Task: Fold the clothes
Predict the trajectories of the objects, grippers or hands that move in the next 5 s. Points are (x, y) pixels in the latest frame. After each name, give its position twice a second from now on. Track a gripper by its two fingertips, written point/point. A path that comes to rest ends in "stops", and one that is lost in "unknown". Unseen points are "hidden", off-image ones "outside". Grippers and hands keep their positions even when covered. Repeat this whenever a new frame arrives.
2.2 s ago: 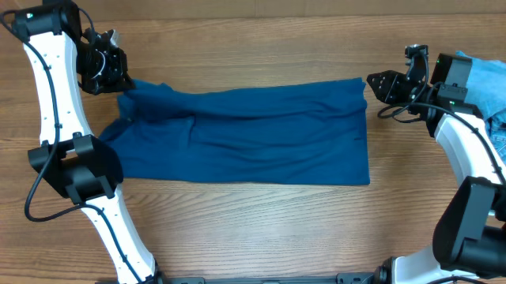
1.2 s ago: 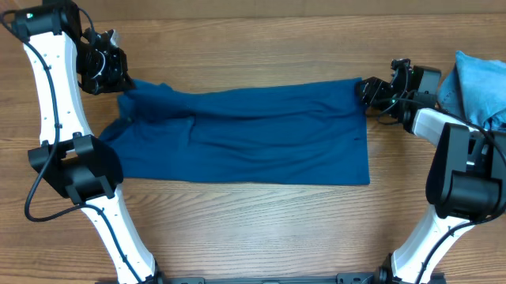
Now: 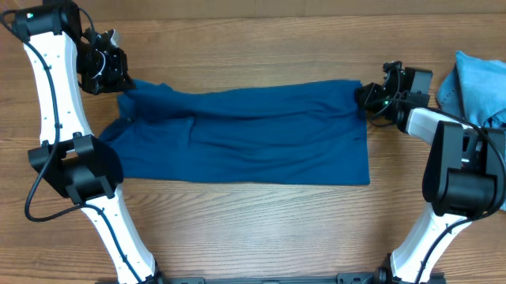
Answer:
dark blue t-shirt: (244, 135) (240, 136) (236, 137) (232, 140) (230, 141) (233, 144) stops
robot's left gripper: (135, 87)/(135, 87) (129, 85)/(130, 84) (129, 85)/(130, 84) (128, 85)/(130, 84) (108, 75)/(113, 73) (113, 100)/(118, 98) (146, 85)/(156, 83) (165, 91)/(185, 89) (130, 110)/(151, 104) (118, 114)/(138, 104) (133, 100)/(153, 95)
robot's right gripper: (356, 92)/(356, 92) (365, 88)/(365, 88) (361, 126)/(361, 126) (368, 140)/(368, 140) (371, 141)/(371, 141) (368, 140)/(375, 143) (364, 129)/(374, 134) (338, 120)/(346, 124) (327, 126)/(336, 129) (329, 131)/(339, 134) (337, 120)/(346, 123)

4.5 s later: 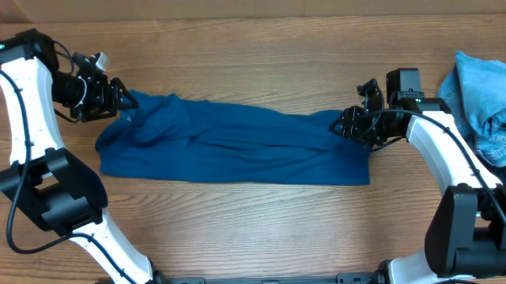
dark blue t-shirt: (233, 144) (233, 144) (233, 144) (233, 144) (234, 144) (240, 143) (247, 143) stops
robot's left gripper: (118, 114)/(138, 104) (133, 100)/(153, 95) (178, 124)/(197, 121) (161, 129)/(182, 125) (139, 138)/(163, 133) (120, 145)/(143, 137) (129, 142)/(149, 134) (117, 97)/(143, 88) (170, 94)/(195, 93) (165, 86)/(194, 93) (168, 100)/(192, 107)
robot's right gripper: (329, 131)/(339, 134) (337, 120)/(346, 123) (345, 129)/(363, 139) (344, 134)/(355, 141) (343, 138)/(353, 144) (362, 140)/(373, 146) (361, 138)/(378, 146) (355, 109)/(378, 120) (345, 109)/(366, 119) stops

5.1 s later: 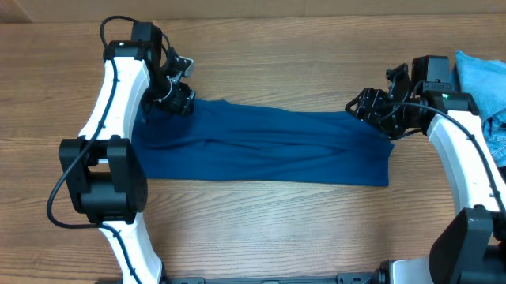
robot's left gripper: (170, 105)/(193, 111) (171, 91)/(193, 99) (175, 102)/(193, 109) (184, 118)/(184, 118) (189, 143)/(189, 143) (187, 146)/(198, 147) (145, 110)/(173, 101) (147, 102)/(171, 94) (169, 104)/(184, 99) (160, 99)/(176, 94) (144, 100)/(164, 92)

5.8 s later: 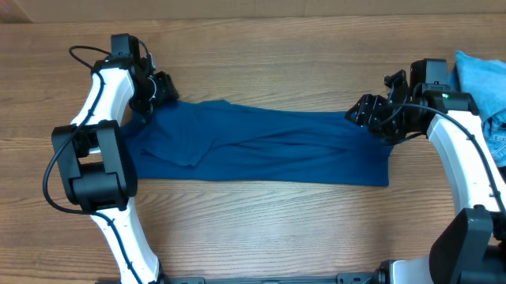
robot's left gripper: (161, 104)/(179, 95) (154, 95)/(154, 95) (152, 96)/(152, 96) (151, 93)/(151, 93) (132, 85)/(132, 85) (112, 79)/(121, 69) (156, 96)/(165, 86) (156, 88)/(157, 88) (130, 101)/(135, 96) (157, 100)/(169, 89) (160, 101)/(161, 100)
robot's right gripper: (344, 118)/(366, 129) (354, 125)/(375, 136) (357, 127)/(366, 132) (363, 133)/(369, 136) stops

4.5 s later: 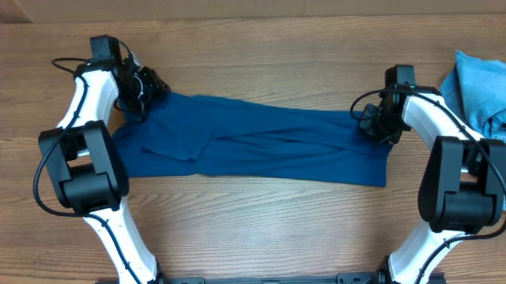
dark blue t-shirt: (240, 138) (240, 138) (240, 138) (240, 138) (243, 138) (246, 139) (248, 138) (246, 138) (230, 135) (219, 134) (218, 134)
robot's left gripper: (157, 100)/(169, 89) (160, 101)/(161, 100) (141, 93)/(141, 93) (128, 104)/(138, 91) (128, 95)/(134, 83) (174, 107)/(192, 104) (178, 124)/(193, 124) (169, 121)/(184, 117) (137, 126)/(151, 119) (129, 115)/(147, 104) (138, 111)/(155, 103)
robot's right gripper: (362, 134)/(370, 137) (362, 134)/(370, 137) (362, 134)/(370, 137) (362, 134)/(370, 137) (373, 121)/(387, 126) (358, 110)/(372, 116) (373, 76)/(393, 81) (378, 75)/(401, 79) (371, 94)/(393, 100) (352, 112)/(379, 124) (350, 121)/(377, 134)

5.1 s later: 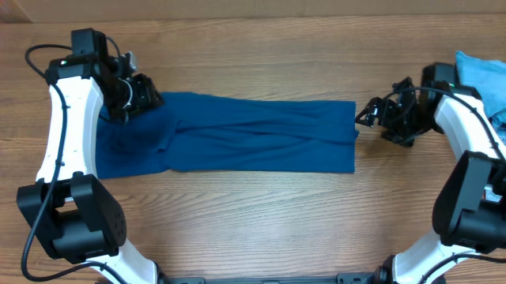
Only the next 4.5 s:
dark blue t-shirt: (218, 134) (216, 134) (216, 134) (215, 135) (215, 135) (215, 135) (213, 135) (219, 133) (235, 130) (232, 131)
robot's left gripper: (147, 110)/(163, 102) (146, 86)/(165, 81) (145, 84)/(167, 80) (148, 83)/(169, 79) (149, 87)/(171, 82) (149, 87)/(171, 82) (148, 83)/(171, 79) (147, 80)/(170, 77) (147, 81)/(171, 78) (144, 71)/(169, 68)
robot's right gripper: (354, 122)/(380, 135) (347, 134)/(369, 146) (339, 130)/(353, 141) (326, 138)/(337, 145) (333, 143)/(336, 145) (336, 146)/(336, 146) (318, 148)/(318, 148) (337, 122)/(337, 123) (356, 117)/(356, 117) (344, 108)/(344, 108)

